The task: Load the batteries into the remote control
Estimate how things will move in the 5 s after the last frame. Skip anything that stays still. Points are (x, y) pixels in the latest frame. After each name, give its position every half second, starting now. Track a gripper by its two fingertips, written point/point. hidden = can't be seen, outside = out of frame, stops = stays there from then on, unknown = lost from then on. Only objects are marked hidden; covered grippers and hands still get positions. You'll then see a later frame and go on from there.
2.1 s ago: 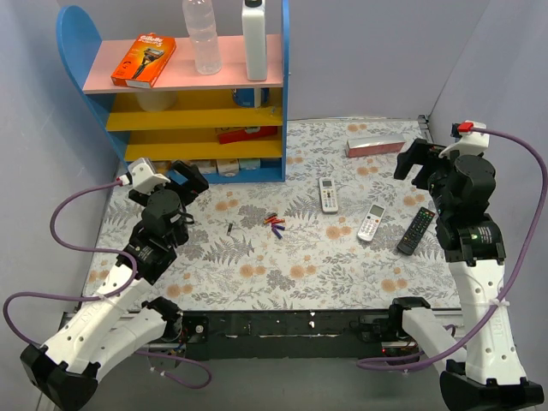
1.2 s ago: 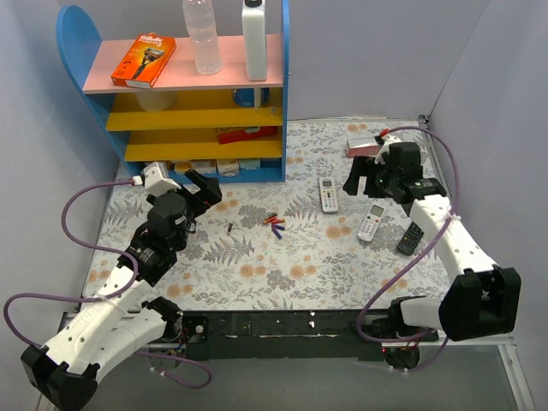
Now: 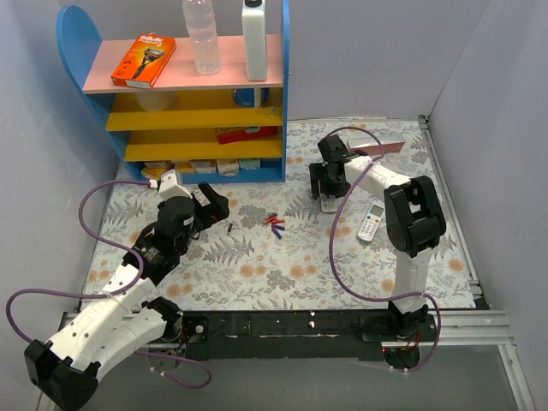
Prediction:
white and grey remote control: (328, 194) (328, 198) (311, 199) (292, 192) (287, 197) (280, 187) (269, 180) (263, 181) (261, 185) (273, 179) (274, 180)
robot's left gripper: (198, 210)/(226, 198) (216, 206)/(242, 199) (236, 194)/(260, 198) (269, 183)/(285, 194) (282, 184)/(292, 192) (285, 181)/(290, 183) (263, 172)/(272, 166) (257, 176)/(267, 170) (252, 177)/(265, 170) (239, 176)/(258, 168) (257, 176)/(275, 172)
robot's right gripper: (317, 198)/(336, 197) (320, 205)/(334, 204) (304, 206)/(316, 204) (290, 201)/(296, 195) (287, 207)/(289, 200) (284, 205)/(287, 198) (273, 201)/(288, 187) (258, 203)/(272, 190) (264, 194)/(265, 194) (274, 190)/(278, 189) (272, 193)/(275, 193)

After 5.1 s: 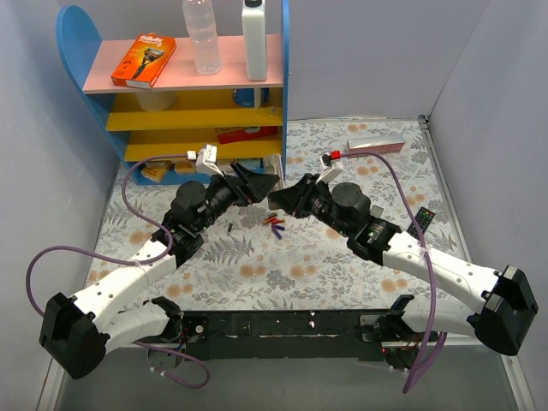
white and grey remote control: (274, 181) (264, 185) (259, 189) (257, 194) (255, 200) (254, 201) (253, 213) (253, 235) stops
grey battery cover: (276, 193) (267, 197) (264, 200) (263, 205) (262, 210) (261, 212) (259, 222) (259, 242) stops
robot's left gripper: (259, 178)/(277, 175) (252, 171)/(269, 167) (248, 174)/(255, 182) (258, 181)/(257, 190) (257, 183)/(256, 188) (255, 185)/(255, 187) (251, 199)/(253, 197) (251, 222)/(253, 218) (254, 224)/(257, 221) stops
robot's right gripper: (272, 193)/(275, 193) (264, 197)/(266, 196) (258, 202)/(260, 201) (261, 207)/(261, 205) (262, 212)/(262, 210) (262, 215)/(261, 212) (266, 226)/(274, 209) (274, 243)/(278, 217) (267, 248)/(268, 219) (264, 251)/(264, 223) (263, 245)/(264, 218)

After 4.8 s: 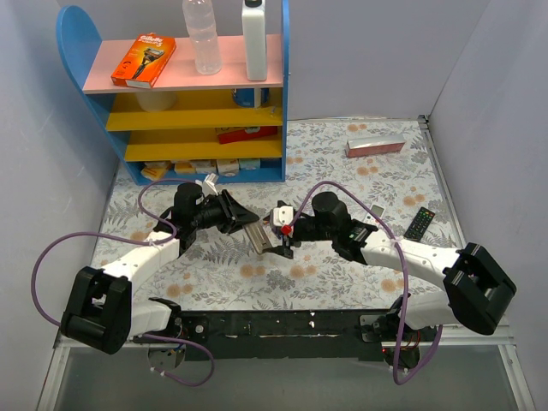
white and grey remote control: (256, 234) (256, 234) (255, 235) (254, 235) (252, 234) (251, 234) (249, 233) (246, 233) (243, 240) (248, 247) (250, 249)
grey battery cover: (259, 241) (259, 242) (259, 242) (257, 243) (256, 242) (254, 242) (253, 241) (252, 241) (249, 247) (253, 253) (255, 254)
robot's left gripper: (255, 221)/(258, 217) (256, 221)/(259, 217) (256, 221)/(259, 218) (256, 222)/(259, 219) (255, 222)/(258, 219) (253, 222)/(256, 219) (248, 223)/(252, 220) (245, 221)/(249, 218) (242, 228)/(246, 225) (246, 234)/(251, 232) (248, 236)/(253, 234)
robot's right gripper: (262, 248)/(263, 220) (264, 244)/(265, 217) (262, 247)/(261, 219) (261, 246)/(260, 221) (259, 245)/(259, 223) (261, 243)/(261, 224) (261, 241)/(262, 223) (262, 246)/(263, 228) (263, 254)/(266, 236) (259, 255)/(265, 242) (258, 258)/(264, 249)

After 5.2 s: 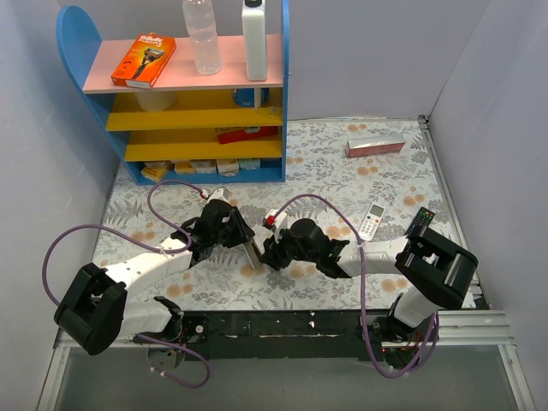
white and grey remote control: (250, 249) (247, 248) (242, 247) (235, 244) (233, 246) (233, 246) (233, 247) (235, 247) stops
purple battery: hidden hidden (277, 233) (277, 233) (277, 233) (277, 233) (277, 234) (284, 242) hidden hidden hidden
robot's left gripper: (247, 235)/(253, 233) (243, 235)/(249, 233) (237, 232)/(243, 230) (223, 230)/(227, 227) (225, 233)/(228, 231) (226, 236)/(230, 233) (227, 236)/(230, 233) (228, 234)/(232, 232) (230, 230)/(234, 228) stops
robot's right gripper: (259, 258)/(265, 250) (262, 256)/(267, 250) (274, 254)/(281, 247) (280, 226)/(294, 217) (276, 228)/(285, 223) (273, 231)/(277, 228) (273, 237)/(278, 234) (278, 238)/(279, 237) (297, 257)/(300, 251) (303, 260)/(310, 250) (305, 257)/(312, 248)

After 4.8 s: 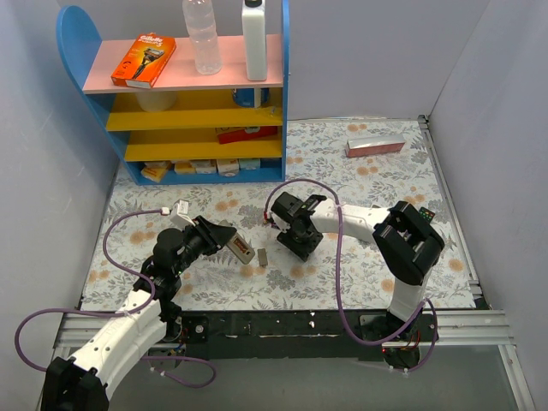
white and grey remote control: (236, 243) (236, 243) (237, 243) (237, 243) (237, 244) (238, 244) (244, 239) (251, 230) (254, 221) stops
purple battery: hidden (296, 252) (295, 251) (295, 251) (295, 251) (295, 251) (292, 236) (280, 211) (267, 220) (261, 225) (258, 228)
robot's left gripper: (231, 230)/(234, 228) (231, 230)/(234, 228) (232, 230)/(235, 229) (232, 230)/(235, 229) (232, 231)/(236, 229) (233, 231)/(237, 230) (238, 225)/(241, 224) (248, 211)/(251, 211) (252, 203)/(254, 202) (250, 205)/(252, 203) (248, 207)/(250, 206)
robot's right gripper: (304, 259)/(311, 249) (306, 250)/(314, 243) (298, 244)/(307, 237) (291, 241)/(300, 235) (290, 248)/(296, 244) (289, 249)/(292, 247) (289, 237)/(289, 236) (272, 188)/(272, 188) (254, 208)/(254, 208) (251, 211)/(252, 211) (250, 217)/(250, 217)

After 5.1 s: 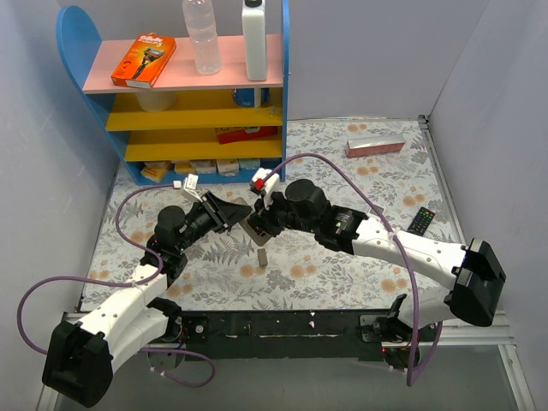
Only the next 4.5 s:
white and grey remote control: (253, 221) (251, 223) (248, 222) (247, 222) (247, 223) (246, 222) (246, 223) (247, 226) (247, 231) (245, 240)
purple battery: (258, 229) hidden hidden hidden hidden (250, 224) hidden hidden (307, 245) hidden
robot's left gripper: (248, 208)/(250, 207) (247, 210)/(249, 208) (245, 209)/(248, 207) (244, 209)/(247, 208) (242, 211)/(245, 209) (242, 211)/(245, 210) (242, 214)/(245, 212) (243, 214)/(247, 212) (240, 221)/(244, 219) (238, 230)/(242, 228)
robot's right gripper: (249, 219)/(249, 218) (250, 219)/(250, 219) (250, 222)/(252, 219) (249, 223)/(252, 220) (253, 227)/(256, 224) (256, 227)/(257, 226) (256, 231)/(262, 225) (259, 228)/(265, 222) (286, 230)/(306, 220) (325, 239)/(345, 235)

